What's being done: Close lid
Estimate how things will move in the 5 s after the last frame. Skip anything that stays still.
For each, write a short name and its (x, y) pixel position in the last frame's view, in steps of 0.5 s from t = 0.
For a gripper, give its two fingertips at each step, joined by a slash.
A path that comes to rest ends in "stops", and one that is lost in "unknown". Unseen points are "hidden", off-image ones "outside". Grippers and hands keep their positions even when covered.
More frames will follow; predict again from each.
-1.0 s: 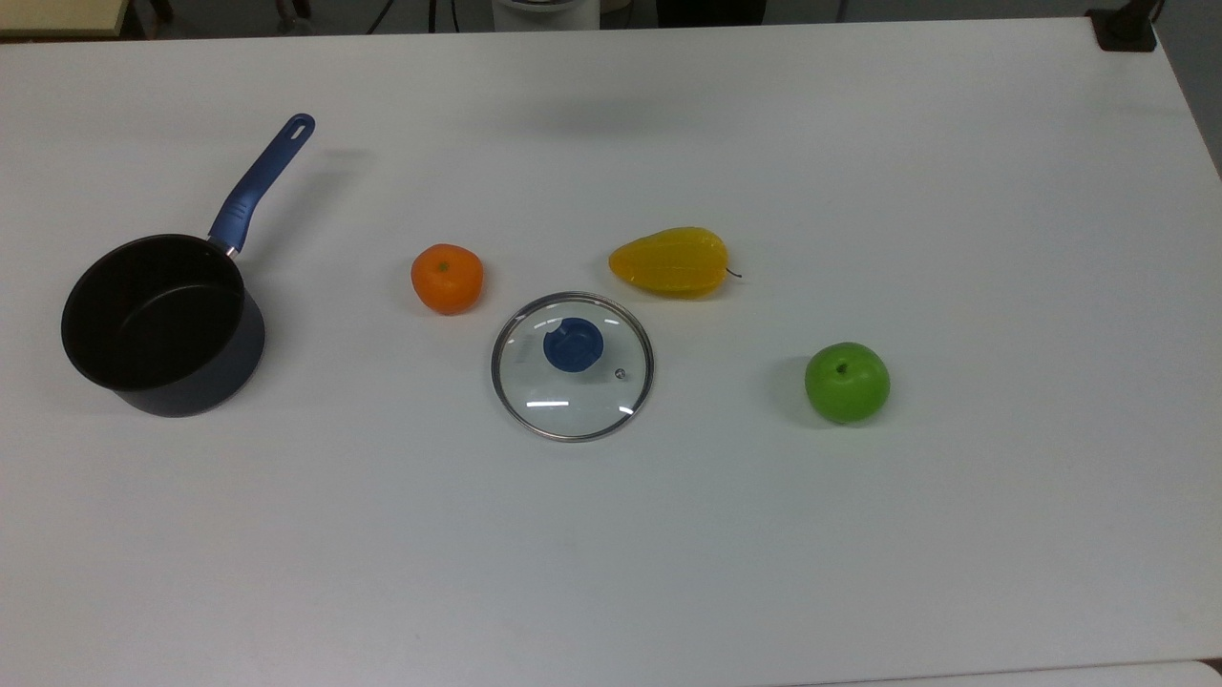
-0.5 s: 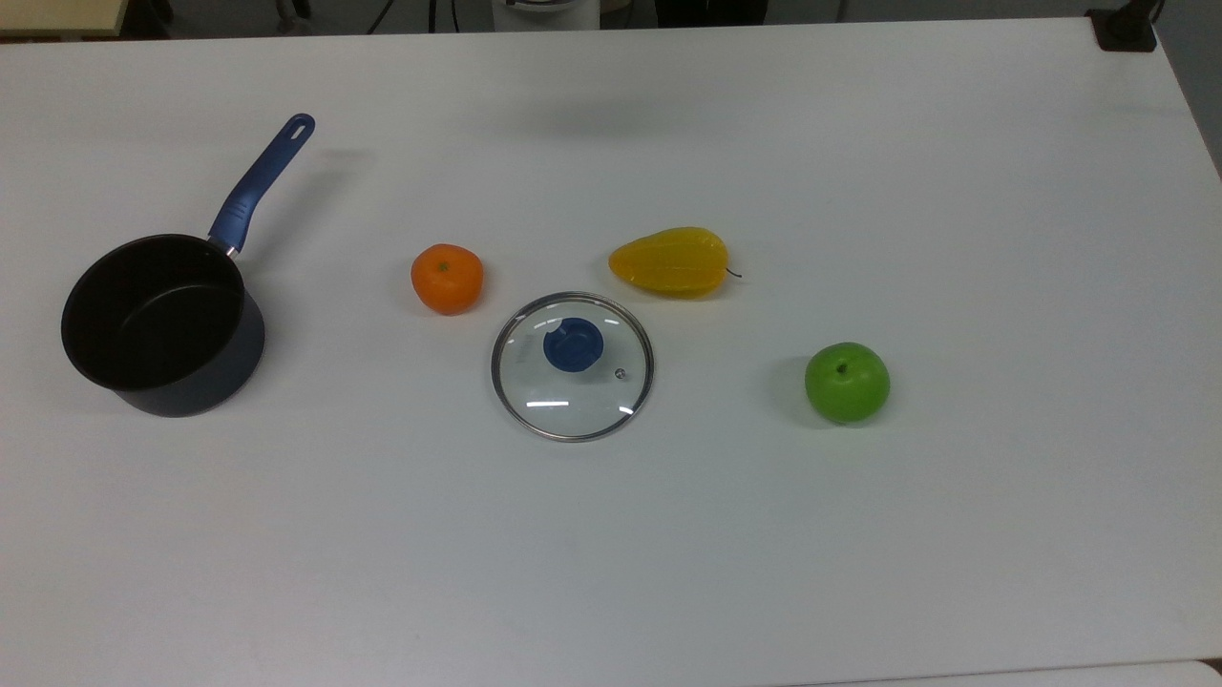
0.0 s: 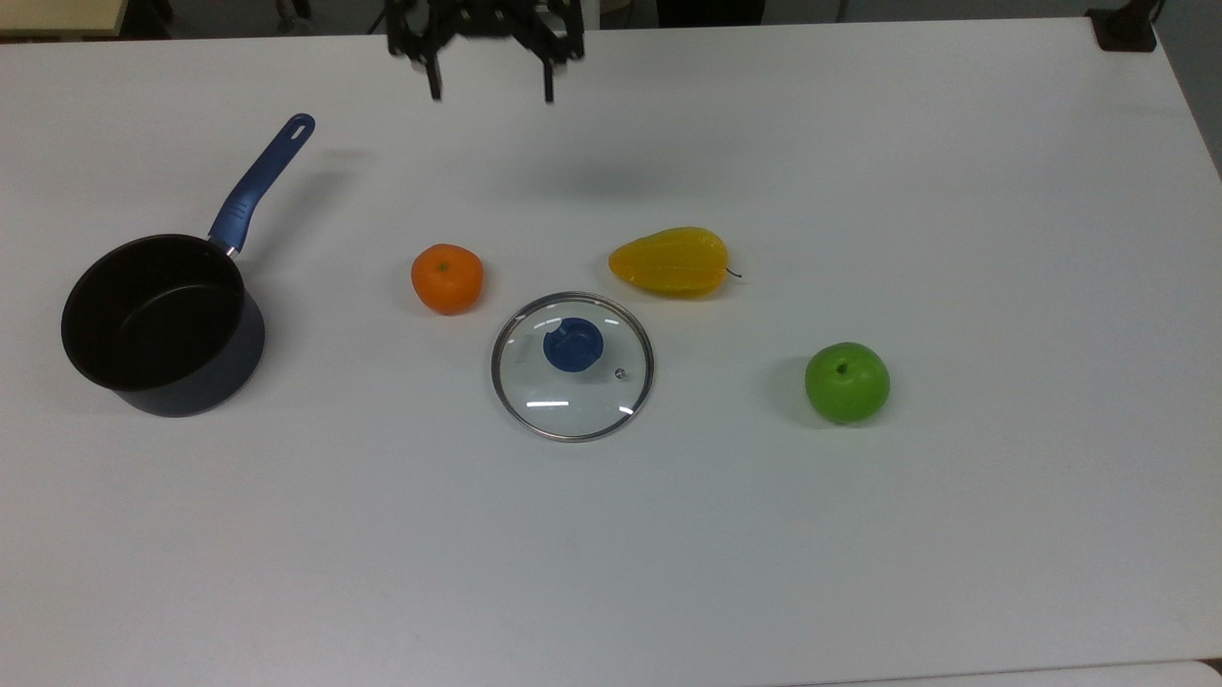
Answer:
glass lid with blue knob: (573, 366) (573, 366) (573, 366) (573, 366) (573, 366) (575, 368) (534, 362) (387, 335) (184, 293) (157, 305) (151, 305)
gripper: (445, 100)/(547, 102) (495, 205)/(591, 201) (520, 301)/(609, 296) (529, 343)/(613, 338) (537, 347)/(614, 343) (548, 350)/(607, 348) (533, 343)/(595, 342) (342, 304)/(409, 316) (138, 254)/(200, 276) (119, 269)/(173, 292) (116, 272)/(170, 296)

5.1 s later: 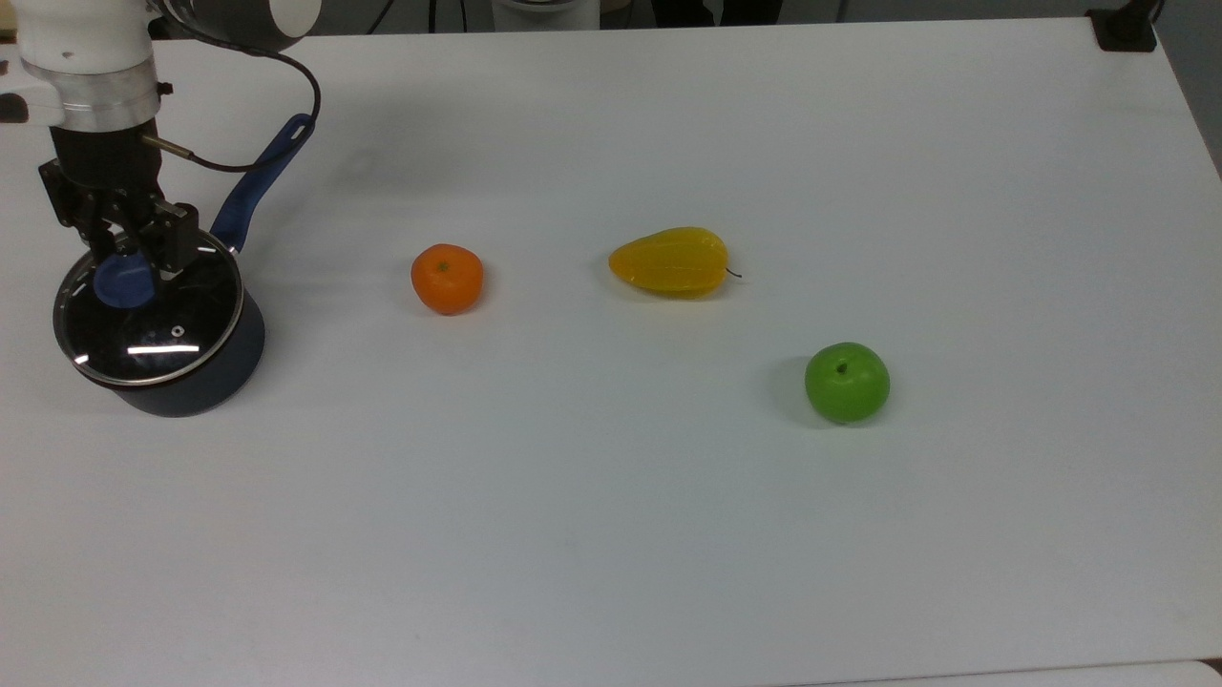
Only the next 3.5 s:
gripper: (110, 269)/(163, 293) (106, 267)/(157, 291) (113, 273)/(164, 297) (107, 278)/(158, 302) (109, 278)/(160, 302) (114, 274)/(164, 298) (103, 261)/(176, 295) (229, 278)/(321, 300)

